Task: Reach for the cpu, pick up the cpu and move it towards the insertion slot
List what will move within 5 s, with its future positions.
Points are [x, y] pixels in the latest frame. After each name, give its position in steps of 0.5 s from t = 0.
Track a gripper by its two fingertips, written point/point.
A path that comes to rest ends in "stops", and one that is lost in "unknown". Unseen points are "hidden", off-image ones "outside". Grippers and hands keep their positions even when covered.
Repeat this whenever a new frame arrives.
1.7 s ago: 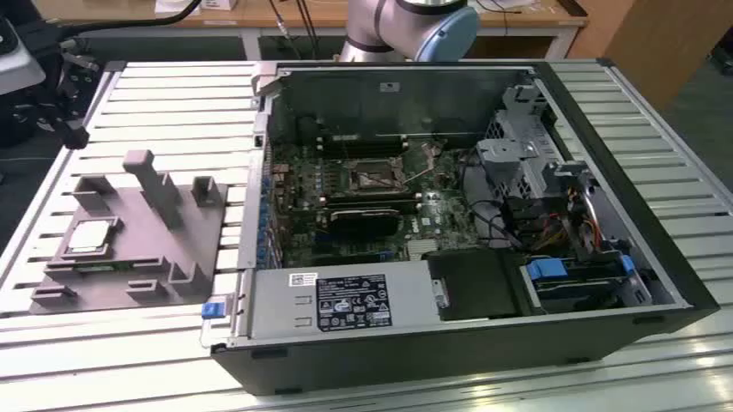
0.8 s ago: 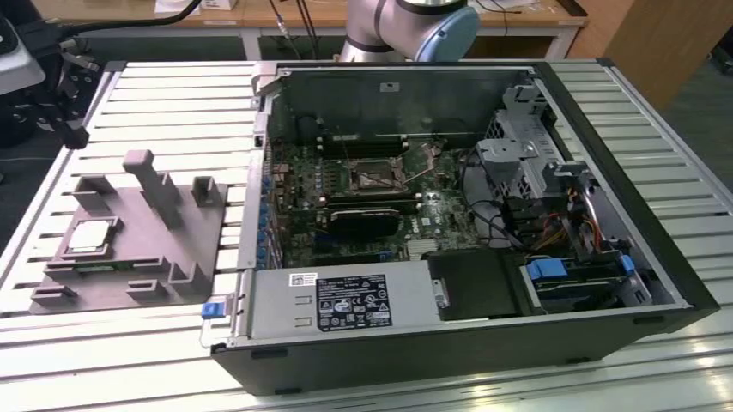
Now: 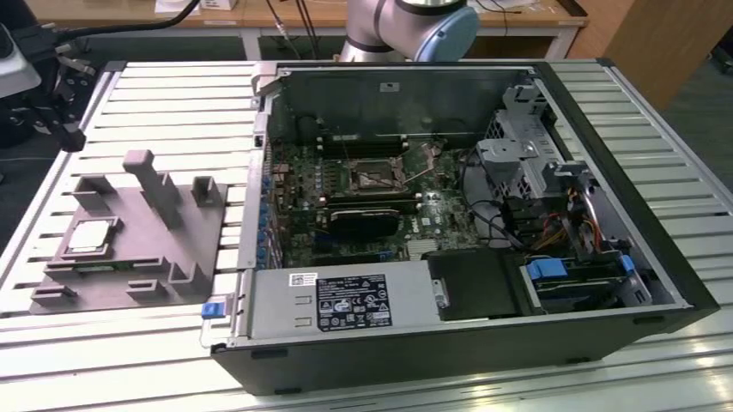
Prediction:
robot gripper: [69, 150]/[79, 149] [65, 155]/[75, 154] [61, 160]/[71, 159] [58, 165]/[69, 164] [59, 171]/[69, 170] [61, 177]/[71, 176] [61, 183]/[72, 182] [62, 189]/[73, 188] [63, 195]/[73, 193] [64, 199]/[74, 198] [65, 203]/[75, 202]

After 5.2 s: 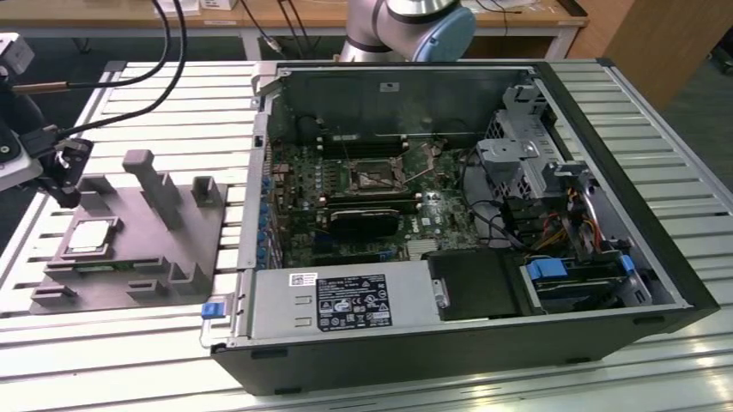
robot gripper: [65, 206]/[76, 205] [67, 210]/[77, 209] [69, 215]/[79, 213] [71, 219]/[80, 217] [72, 223]/[83, 222] [74, 227]/[84, 226] [76, 232]/[85, 231] [77, 237]/[86, 236] [78, 239]/[87, 238] [77, 240]/[88, 239] [69, 241]/[96, 239]

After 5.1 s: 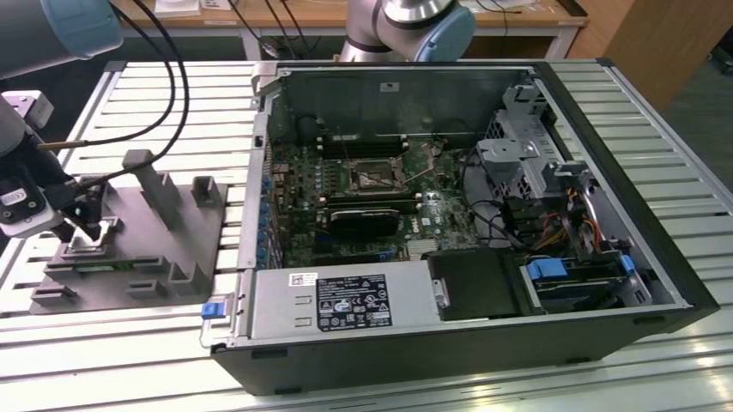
silver square CPU: [89, 236] [89, 236] [89, 236] [89, 236] [89, 236] [89, 236] [89, 236] [87, 236] [84, 234] [82, 232] [77, 228]

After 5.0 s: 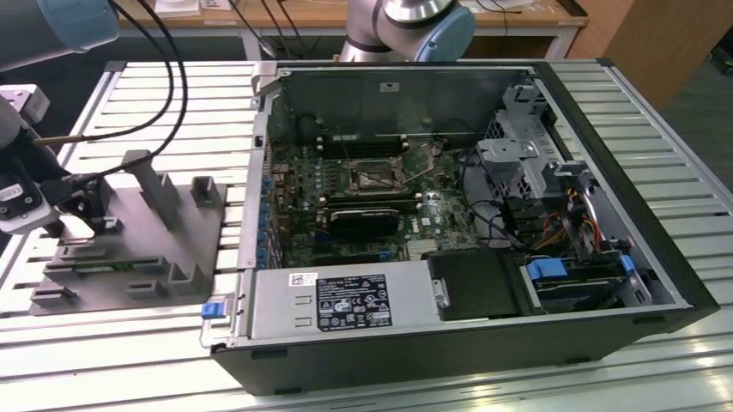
silver square CPU: [77, 228] [72, 223] [67, 219] [62, 214] [57, 208] [50, 201] [45, 196] [36, 187] [27, 178] [19, 170] [10, 161]
robot gripper: [56, 236]/[101, 233] [52, 231]/[96, 229] [47, 227]/[92, 224] [41, 222]/[88, 219] [35, 216]/[83, 214] [28, 210]/[78, 208] [22, 204]/[71, 201] [12, 195]/[63, 193] [5, 186]/[55, 184] [3, 176]/[47, 174] [0, 167]/[39, 164]

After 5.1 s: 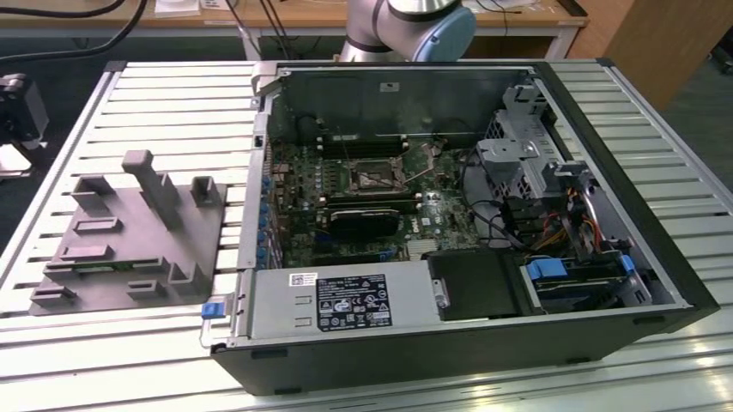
silver square CPU: [8, 159] [3, 150] [1, 142] [0, 136] hidden hidden [0, 127] [3, 126] [9, 125] [14, 123] [22, 122]
robot gripper: [0, 165]/[38, 162] [0, 155]/[30, 153] [0, 146]/[23, 144] [0, 138]/[16, 136] [0, 132]/[11, 130] [0, 129]/[12, 127] [0, 128]/[17, 126] [0, 128]/[25, 126] [0, 128]/[35, 125] [0, 127]/[45, 125] [4, 127]/[55, 125]

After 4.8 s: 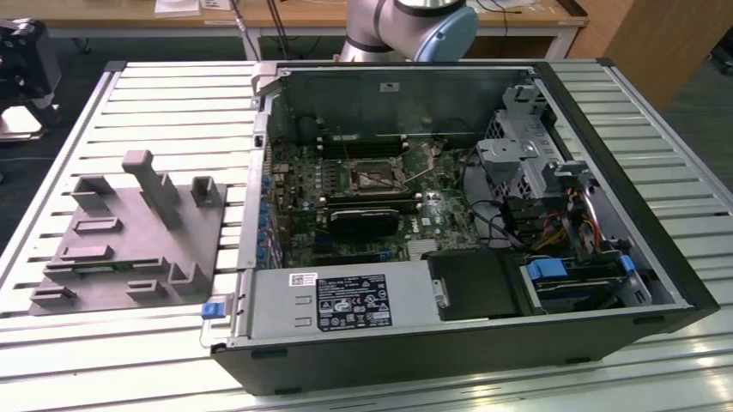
silver square CPU: [17, 122] [29, 122] [41, 121] [53, 121] [65, 120] [78, 120] [91, 119] [104, 118] [117, 117] [130, 117] [145, 116]
robot gripper: [0, 127]/[50, 125] [10, 127]/[62, 125] [19, 128]/[73, 125] [29, 128]/[85, 126] [39, 128]/[96, 126] [51, 128]/[108, 126] [64, 128]/[121, 125] [78, 127]/[133, 125] [92, 127]/[146, 125] [106, 127]/[159, 125] [122, 126]/[173, 124]

